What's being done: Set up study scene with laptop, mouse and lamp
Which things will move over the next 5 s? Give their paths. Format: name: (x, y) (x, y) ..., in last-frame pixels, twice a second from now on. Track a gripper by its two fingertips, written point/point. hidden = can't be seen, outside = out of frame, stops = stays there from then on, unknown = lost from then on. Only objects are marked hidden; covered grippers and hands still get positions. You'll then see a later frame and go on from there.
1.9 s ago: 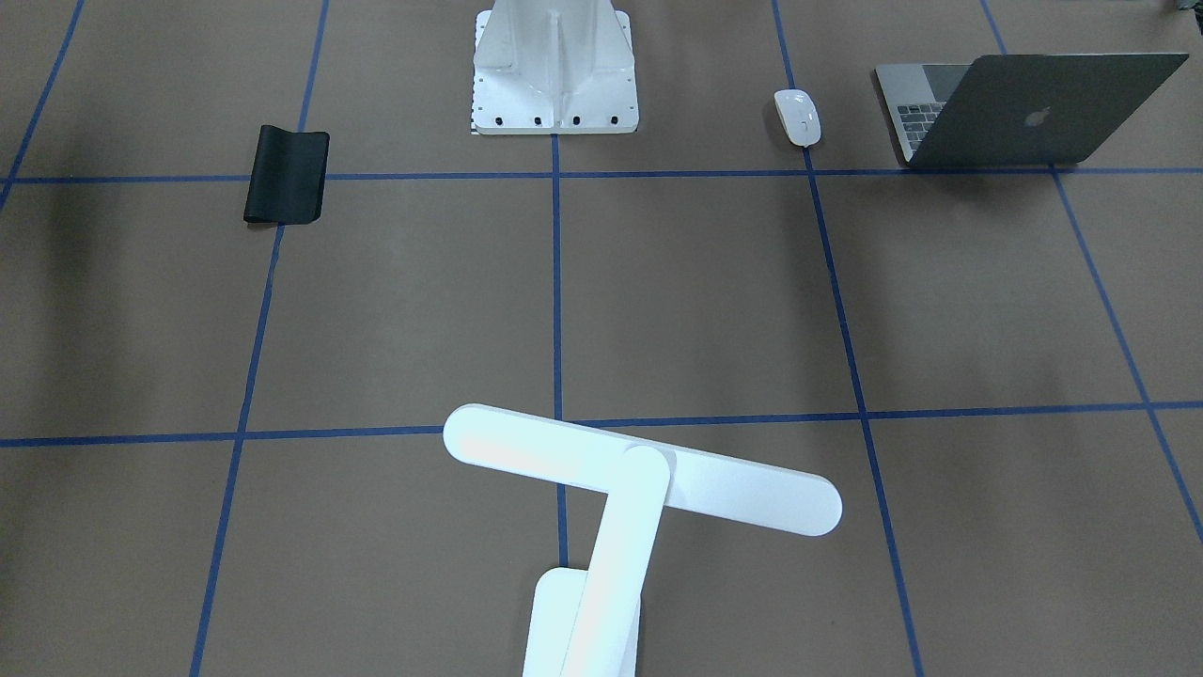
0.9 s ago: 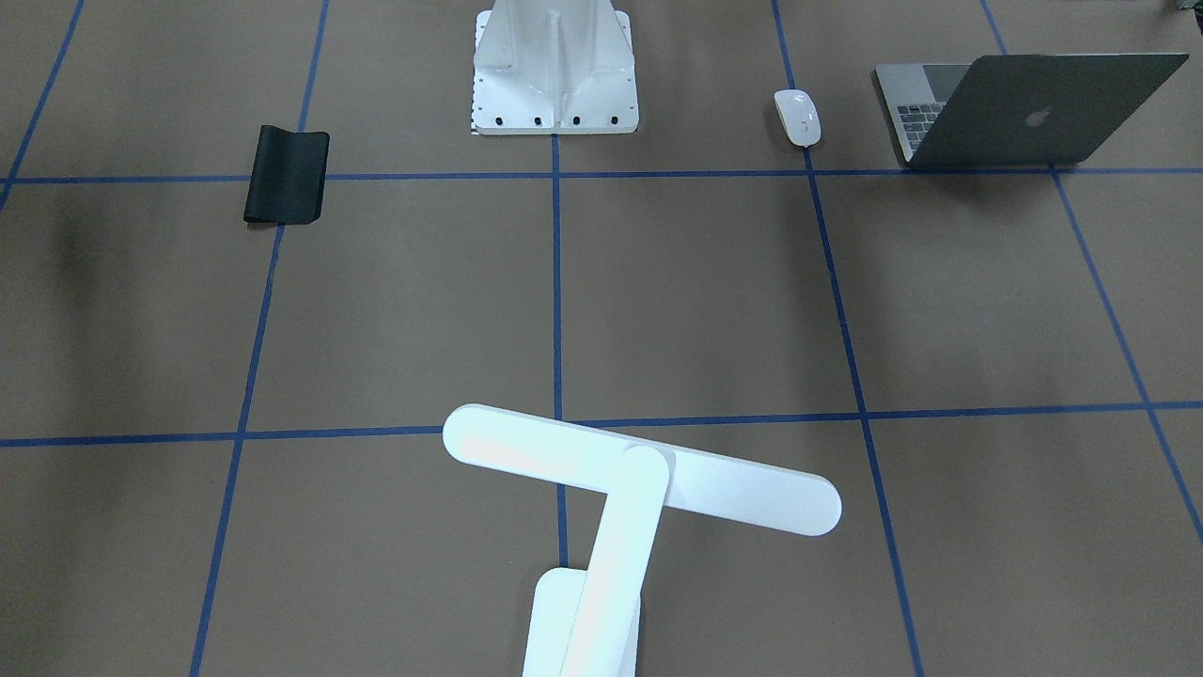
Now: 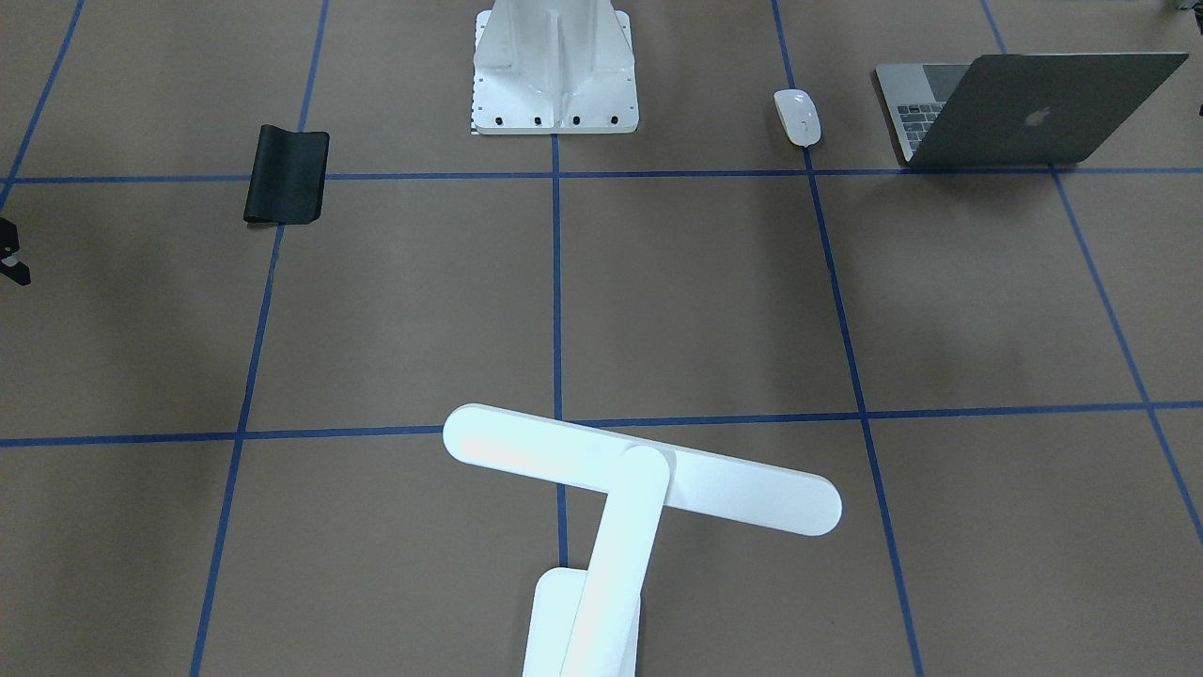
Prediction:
robot's left gripper: outside/(1195, 90) outside/(1166, 64) (1199, 85)/(1144, 42) (1166, 77)/(1118, 32) (1148, 83)/(1106, 33) (1133, 89)/(1096, 37) (1127, 94)/(1093, 44) (1121, 111)/(1093, 65) (1122, 111)/(1095, 65) (1121, 85)/(1092, 35) (1109, 70)/(1083, 19)
robot's right gripper: (48, 275)/outside (73, 272)/outside (80, 271)/outside (78, 271)/outside (73, 272)/outside stops

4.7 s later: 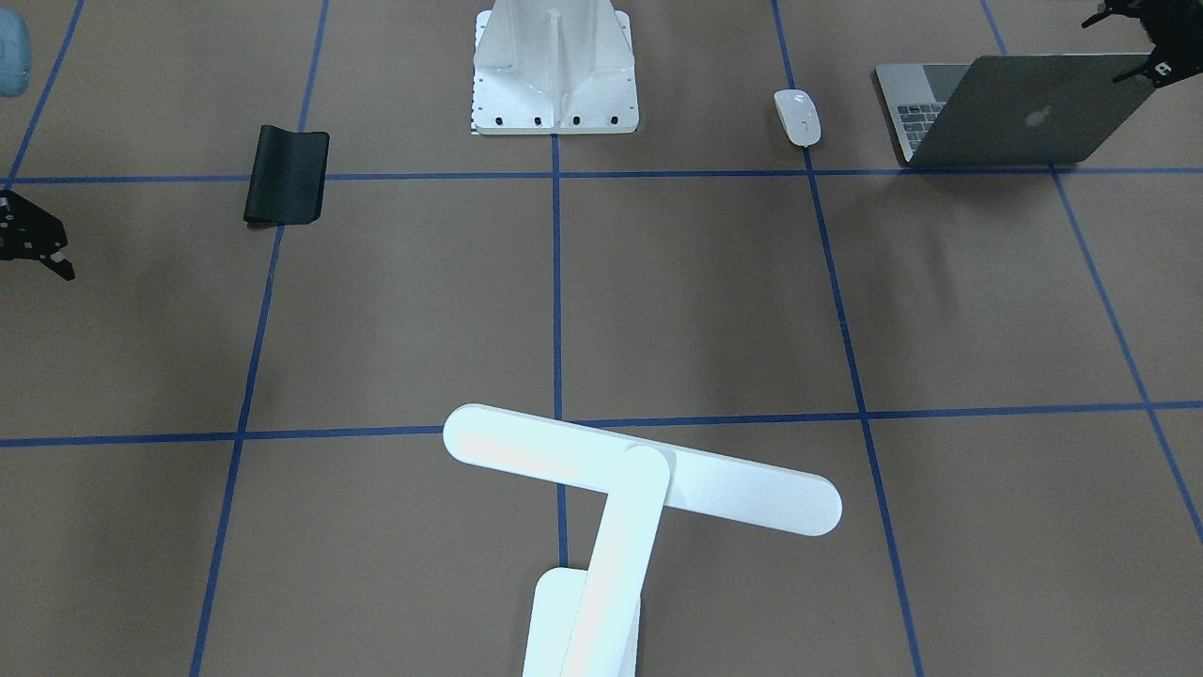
robot's left gripper: (1117, 74)/(1090, 23) (1106, 66)/(1080, 15) (1107, 64)/(1083, 15) (1109, 70)/(1086, 22) (1110, 88)/(1087, 40) (1110, 93)/(1087, 44) (1109, 102)/(1087, 55) (1105, 110)/(1088, 72) (1107, 123)/(1092, 86) stops

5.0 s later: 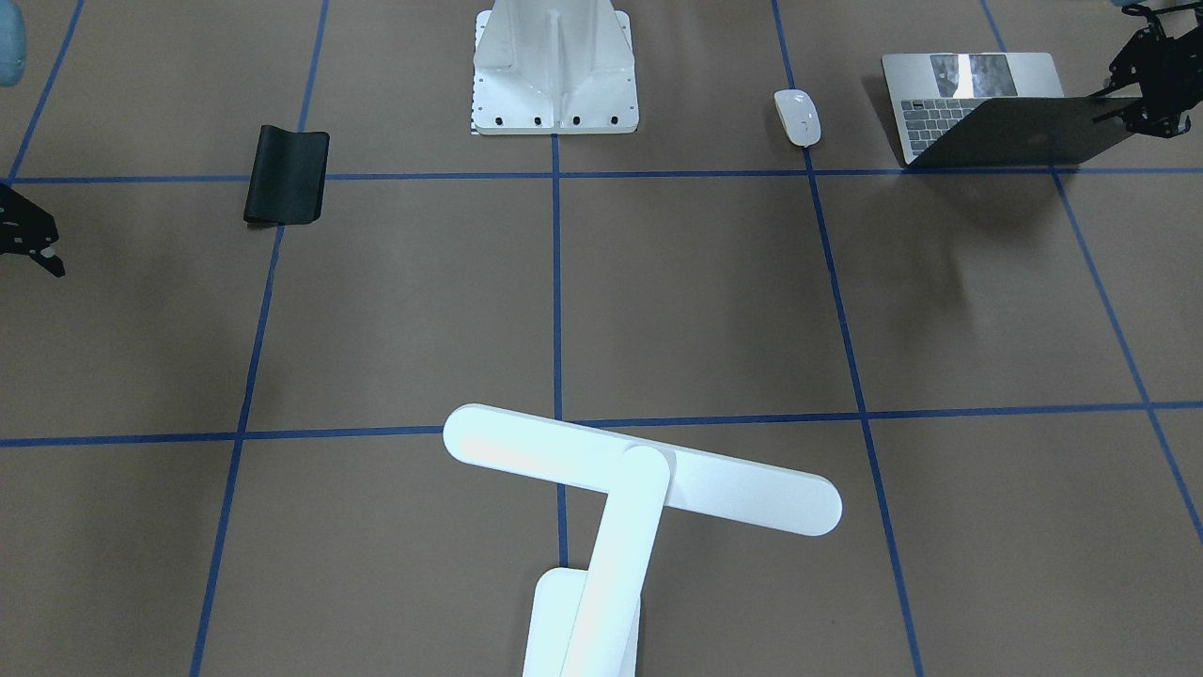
grey laptop: (1002, 113) (986, 114) (971, 116) (965, 119) (966, 123) (975, 150) (988, 188) (1000, 226) (938, 235) (867, 231) (833, 231)
robot's left gripper: (1102, 120)/(1095, 95) (1099, 109)/(1098, 105) (1100, 108)/(1099, 105) (1097, 104)/(1096, 101) (1121, 99)/(1120, 96) (1166, 92)/(1165, 89) outside outside (1145, 159)/(1142, 155) (1036, 165)/(1034, 160) (935, 169)/(933, 164)

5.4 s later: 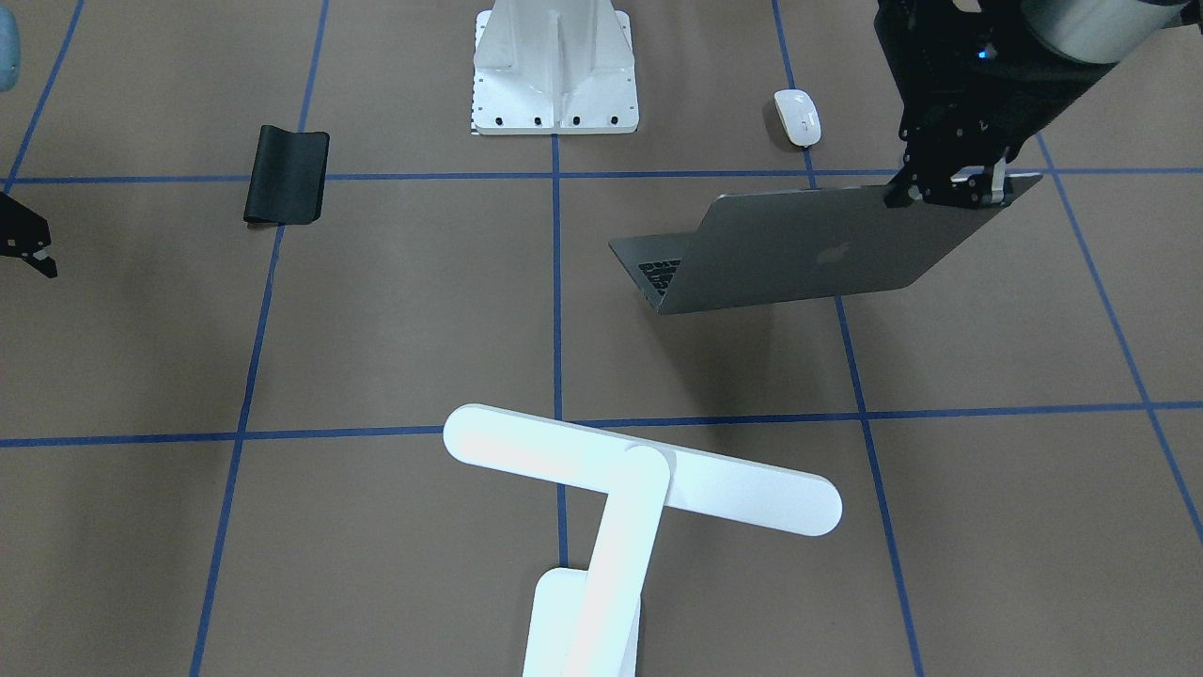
grey laptop: (814, 246) (810, 269) (806, 291) (802, 312) (799, 332) (792, 347) (781, 353) (769, 359) (760, 365) (753, 370) (748, 371)
robot's left gripper: (896, 202)/(895, 198) (898, 255)/(896, 251) (874, 266)/(873, 261) (860, 265)/(859, 261) (863, 296)/(862, 291) (852, 319)/(851, 314) (814, 322)/(813, 318) (816, 337)/(815, 333) (809, 384)/(808, 380) (806, 393)/(806, 388) (802, 399)/(798, 365)

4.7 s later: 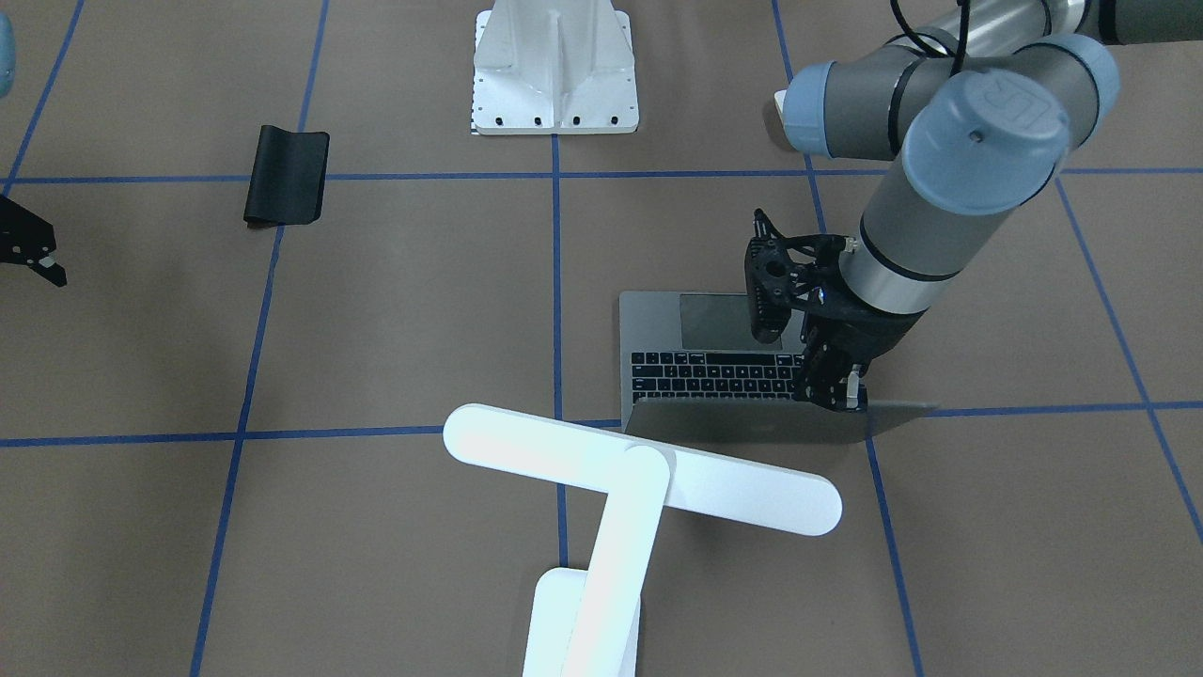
robot's left gripper: (805, 394)/(803, 385) (804, 399)/(798, 353) (878, 339)/(840, 272) (951, 224)/(878, 183) (930, 162)/(863, 146) (874, 141)/(814, 135) (850, 122)/(792, 118) stops
robot's right gripper: (63, 279)/outside (60, 279)/outside (91, 266)/(5, 293) (191, 208)/(116, 226) (263, 163)/(206, 178) (291, 137)/(238, 153) (293, 128)/(242, 143) (286, 138)/(235, 151) (292, 137)/(243, 151) (296, 135)/(249, 148) (294, 134)/(257, 145)

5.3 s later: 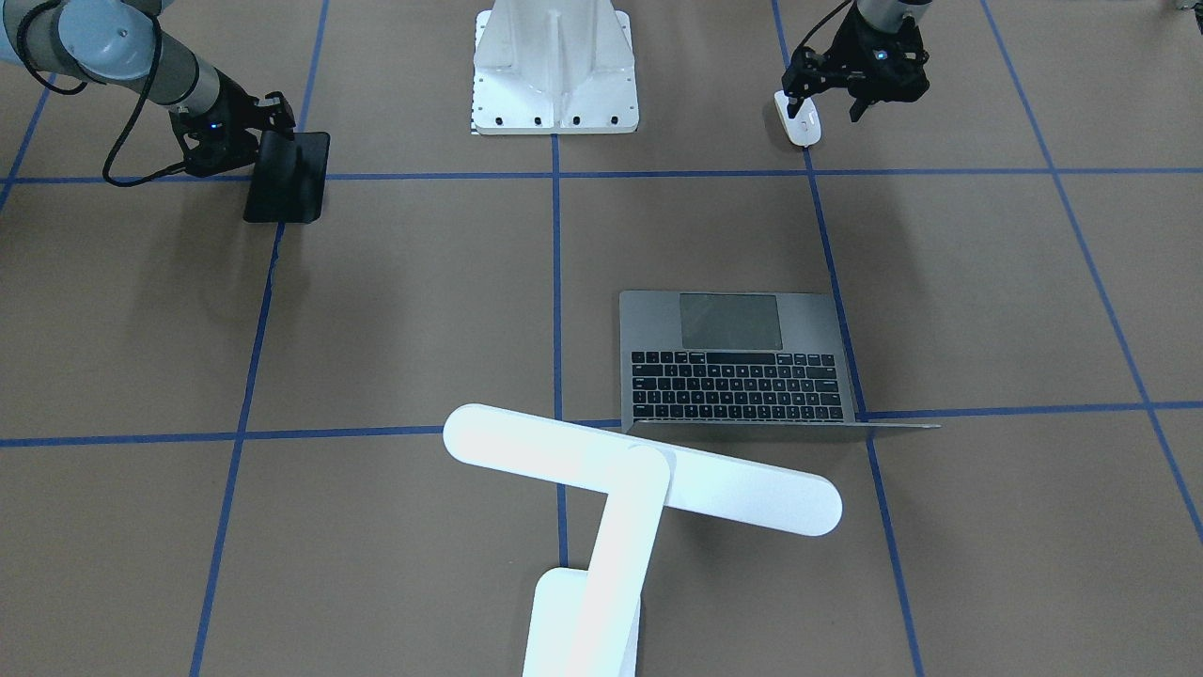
black mouse pad: (288, 175) (290, 175) (292, 175) (290, 182) (280, 206) (265, 230) (249, 255) (274, 271) (309, 285) (370, 290) (424, 293)
robot's right gripper: (293, 135)/(259, 144) (290, 135)/(263, 142) (281, 135)/(274, 136) (276, 140)/(274, 141) (263, 155)/(260, 155) (258, 168)/(256, 169) (259, 195)/(257, 197) (273, 218)/(270, 219) (324, 211)/(321, 213) (380, 208)/(376, 209) (421, 211)/(417, 213)

